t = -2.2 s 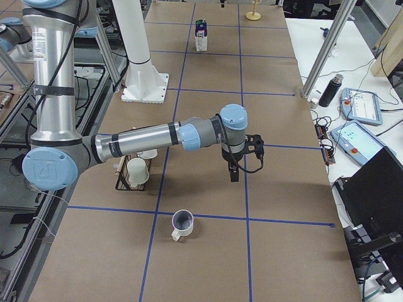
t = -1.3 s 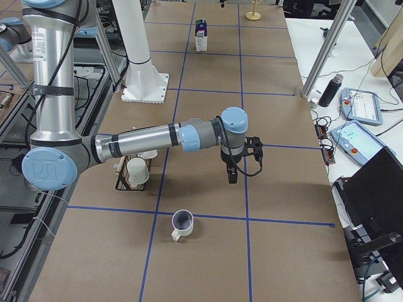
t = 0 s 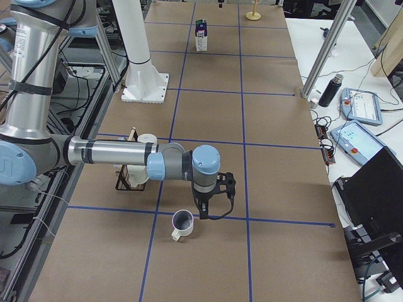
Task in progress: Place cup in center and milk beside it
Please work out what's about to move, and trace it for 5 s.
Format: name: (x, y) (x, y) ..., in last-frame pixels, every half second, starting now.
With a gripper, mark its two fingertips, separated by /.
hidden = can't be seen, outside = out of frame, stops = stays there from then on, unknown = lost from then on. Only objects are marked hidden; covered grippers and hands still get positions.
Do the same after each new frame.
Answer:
white mug with dark interior: (183, 224) (183, 224) (183, 224) (182, 224) (183, 222) (190, 210) (199, 193) (218, 148) (237, 102) (244, 84) (243, 85)
right gripper: (203, 219)/(204, 215) (196, 231)/(197, 227) (189, 243)/(190, 238) (186, 249)/(186, 244) (186, 247)/(186, 242) (194, 231)/(195, 227) (203, 211)/(204, 207) (220, 159)/(220, 155) (236, 106)/(237, 103) (242, 83)/(243, 80) (241, 81)/(242, 79)

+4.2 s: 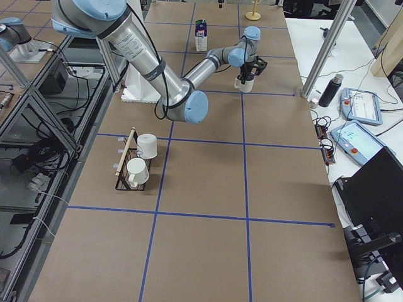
blue and white milk carton: (201, 35) (201, 35) (201, 35) (201, 35) (201, 35) (201, 35) (202, 35) (205, 36) (216, 42) (237, 57) (239, 67)
right gripper: (243, 84)/(244, 81) (242, 82)/(243, 80) (241, 81)/(242, 78) (240, 82)/(241, 80) (240, 88)/(241, 85) (240, 93)/(241, 90) (239, 99)/(240, 96) (238, 106)/(239, 104) (233, 121)/(233, 118) (221, 146)/(221, 144) (217, 153)/(217, 151)
left gripper: (220, 8)/(220, 7) (218, 12)/(218, 10) (216, 16)/(216, 14) (214, 19)/(214, 17) (210, 22)/(210, 20) (206, 26)/(206, 23) (205, 28)/(205, 25) (208, 27)/(208, 25) (218, 33)/(218, 30) (240, 46)/(240, 43) (242, 58)/(242, 55)

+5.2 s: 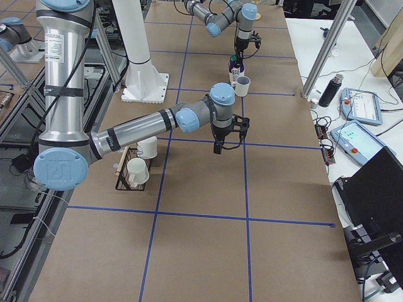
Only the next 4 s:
right gripper: (217, 154)/(217, 151) (218, 155)/(218, 152) (218, 156)/(218, 154) (219, 163)/(219, 160) (219, 171)/(219, 168) (219, 172)/(219, 170) (216, 178)/(217, 175) (213, 184)/(214, 182) (212, 186)/(213, 184)
left gripper: (240, 63)/(240, 60) (237, 51)/(237, 48) (233, 38)/(233, 36) (229, 25)/(229, 23) (225, 15)/(225, 13) (226, 13)/(226, 11) outside outside outside

